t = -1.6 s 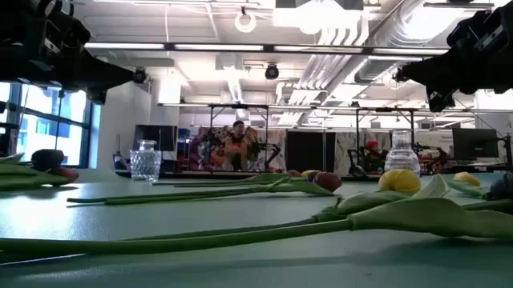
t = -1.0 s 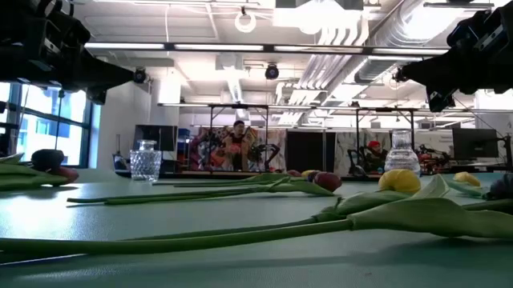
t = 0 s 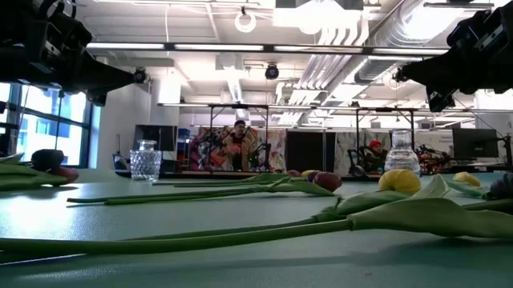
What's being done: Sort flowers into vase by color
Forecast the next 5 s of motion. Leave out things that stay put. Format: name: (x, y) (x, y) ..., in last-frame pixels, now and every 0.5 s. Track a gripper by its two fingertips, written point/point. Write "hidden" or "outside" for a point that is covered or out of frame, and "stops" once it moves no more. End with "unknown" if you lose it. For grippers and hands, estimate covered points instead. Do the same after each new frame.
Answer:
robot's left gripper: (134, 82)/(134, 82) (140, 78)/(140, 78) (140, 77)/(140, 77) (141, 68)/(141, 68) (141, 70)/(141, 70) (152, 64)/(152, 58) (182, 72)/(184, 65) (190, 78)/(195, 67) (185, 90)/(190, 81) (182, 94)/(188, 87) (182, 97)/(188, 90)
robot's right gripper: (403, 73)/(403, 73) (411, 68)/(411, 68) (408, 71)/(408, 71) (402, 50)/(402, 50) (393, 76)/(393, 76) (384, 88)/(384, 88) (386, 81)/(388, 82) (383, 106)/(398, 112) (406, 141)/(422, 143) (413, 148)/(429, 150) (437, 150)/(453, 149)

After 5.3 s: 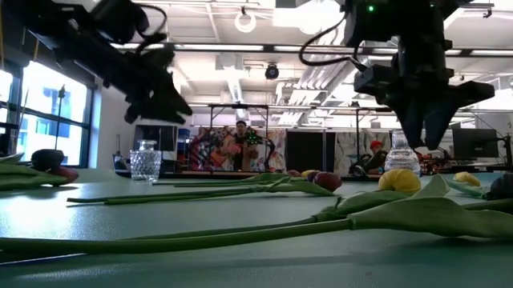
dark purple tulip: (252, 178) (252, 178) (252, 178) (252, 178) (252, 178) (266, 150) (284, 83) (301, 54) (305, 41) (307, 43) (309, 36)
robot's left gripper: (185, 125)/(192, 118) (205, 150)/(213, 146) (235, 165)/(242, 163) (235, 186)/(241, 185) (237, 187)/(237, 187) (242, 143)/(242, 143) (263, 88)/(263, 88) (284, 62)/(284, 62) (290, 50)/(290, 50) (291, 49)/(291, 49) (293, 44)/(293, 44)
robot's right gripper: (415, 148)/(429, 149) (410, 129)/(423, 134) (407, 112)/(419, 117) (412, 112)/(425, 117) (409, 113)/(421, 118) (367, 98)/(377, 106) (316, 52)/(324, 61) (306, 36)/(312, 46) (305, 33)/(311, 42) (308, 36)/(309, 38) (306, 36)/(306, 36)

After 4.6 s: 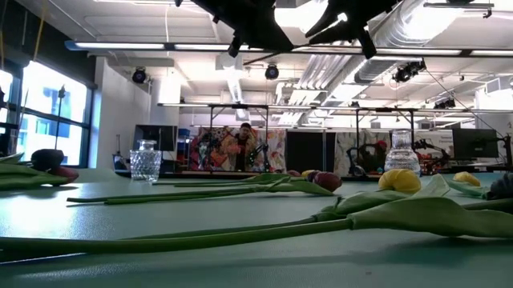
dark purple tulip: (308, 43) (309, 35) (311, 26) (313, 19) (317, 23) (313, 12) (312, 11) (312, 14) (302, 21) (262, 35) (214, 48)
robot's left gripper: (291, 49)/(291, 49) (290, 46)/(290, 46) (291, 30)/(291, 30) (302, 22)/(302, 22) (305, 20)/(310, 12) (310, 8)/outside outside outside (316, 3)/(316, 2) (267, 29)/(267, 29) (212, 51)/(212, 51)
robot's right gripper: (307, 36)/(310, 40) (304, 25)/(305, 27) (323, 13)/(328, 25) (316, 11)/(319, 18) (316, 18)/(316, 18) outside outside outside outside outside/(337, 9) (325, 31)/(328, 37)

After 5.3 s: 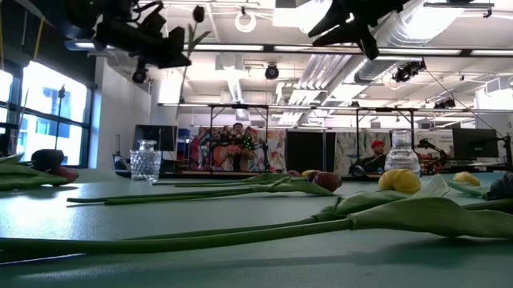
dark purple tulip: (188, 57) (157, 78) (156, 78) (154, 113) (152, 115) stops
robot's left gripper: (190, 65)/(190, 65) (159, 87)/(159, 87) (159, 87)/(159, 87) (153, 120)/(156, 119) (153, 93)/(164, 90) (195, 88)/(200, 83) (229, 133)/(234, 131) (203, 168)/(210, 166) (101, 129)/(109, 128) (29, 144)/(38, 147) (26, 156)/(36, 160)
robot's right gripper: (310, 37)/(313, 43) (306, 35)/(309, 41) (304, 30)/(307, 37) (304, 28)/(308, 38) (314, 44)/(323, 58) (339, 68)/(350, 81) (349, 69)/(359, 82) (374, 85)/(385, 95) (372, 82)/(381, 92) (355, 65)/(362, 78) (358, 64)/(364, 78)

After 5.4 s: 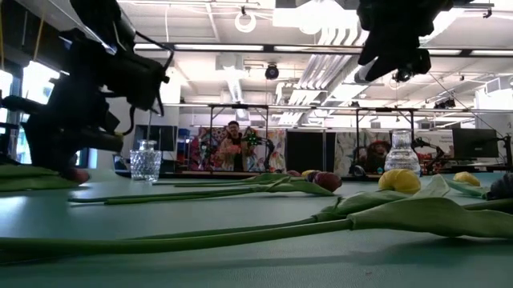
dark navy tulip: (34, 166) (65, 145) (96, 124) (251, 74) (307, 64) (300, 73) (286, 66) (269, 39) (267, 39) (251, 51) (215, 62)
red tulip: (41, 178) (47, 178) (53, 178) stops
robot's left gripper: (37, 174)/(42, 177) (84, 160)/(84, 160) (146, 121)/(146, 121) (272, 53)/(272, 53) (302, 28)/(302, 28) (293, 38)/(293, 37) (259, 46)/(261, 35) (265, 20)/(264, 6) (281, 23)/(280, 10) (272, 38)/(272, 38) (201, 63)/(201, 63)
robot's right gripper: (363, 67)/(369, 80) (369, 72)/(374, 84) (388, 94)/(394, 103) (338, 31)/(339, 51) (301, 31)/(308, 51) (287, 55)/(289, 59) (288, 53)/(289, 53) (276, 17)/(276, 17) (275, 2)/(275, 2) (279, 10)/(280, 17) (308, 38)/(313, 48)

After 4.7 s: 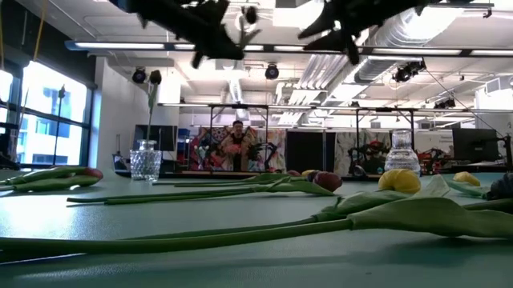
dark navy tulip: (240, 58) (199, 64) (158, 71) (147, 92) (147, 108) (147, 114) stops
robot's left gripper: (242, 58)/(242, 58) (179, 70)/(179, 70) (157, 68)/(157, 68) (152, 95)/(152, 95) (143, 105)/(154, 103) (138, 93)/(154, 92) (142, 72)/(157, 70) (164, 74)/(178, 68) (192, 94)/(204, 86) (204, 106)/(217, 95) (239, 119)/(250, 103)
robot's right gripper: (300, 36)/(303, 46) (309, 40)/(314, 49) (310, 44)/(315, 53) (311, 46)/(316, 55) (328, 72)/(336, 80) (367, 103)/(378, 108) (401, 154)/(412, 161) (399, 158)/(409, 166) (402, 155)/(412, 164) (407, 155)/(416, 164) (406, 152)/(414, 162)

